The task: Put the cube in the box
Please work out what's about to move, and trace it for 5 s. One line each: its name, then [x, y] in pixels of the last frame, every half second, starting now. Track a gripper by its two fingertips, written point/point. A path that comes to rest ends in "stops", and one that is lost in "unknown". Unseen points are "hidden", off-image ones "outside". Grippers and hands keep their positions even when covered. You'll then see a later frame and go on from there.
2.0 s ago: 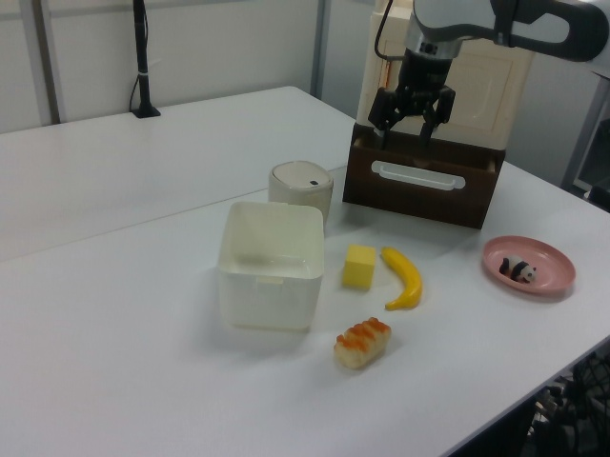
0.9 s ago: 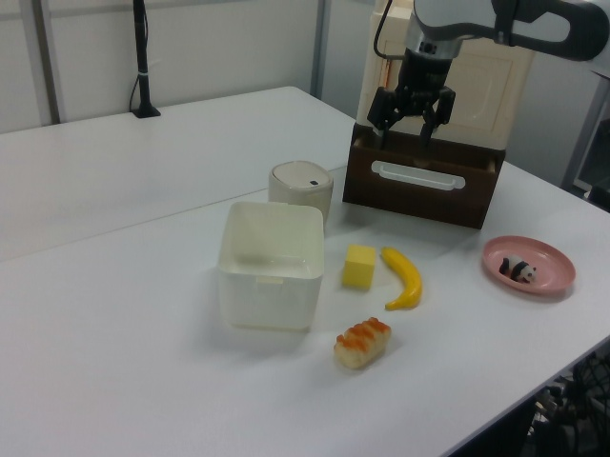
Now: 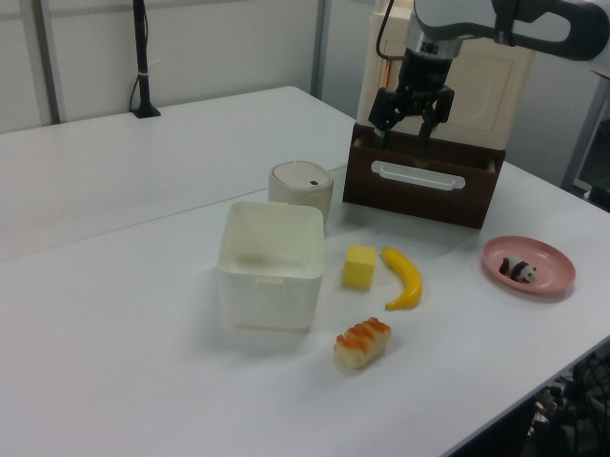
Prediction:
gripper: [420, 144]/[381, 148] [420, 139]/[390, 149] [429, 146]/[418, 163] [420, 158]/[422, 179] [408, 158]/[409, 181] [393, 180]/[389, 203] [382, 206]/[380, 230] [368, 227]/[366, 252] [365, 241]/[364, 266] [363, 245]/[362, 271] [364, 247]/[365, 273]

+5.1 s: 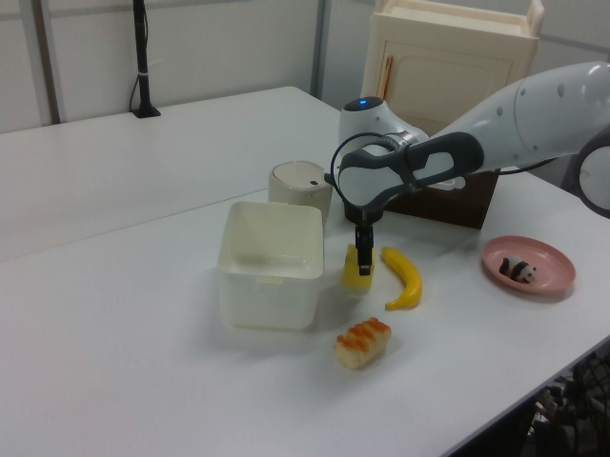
yellow cube: [359, 267] [357, 264] [356, 251] [358, 214] [326, 194] [291, 211] [277, 265] [258, 272] stops
gripper: [364, 247]/[365, 273] [365, 254]/[366, 271] [364, 239]/[364, 256] [368, 201]/[367, 219] [338, 181]/[337, 201] [298, 182]/[298, 201] [296, 173]/[295, 206] [299, 174]/[295, 206] [365, 161]/[341, 183] [408, 158]/[371, 171] [423, 156]/[382, 159]

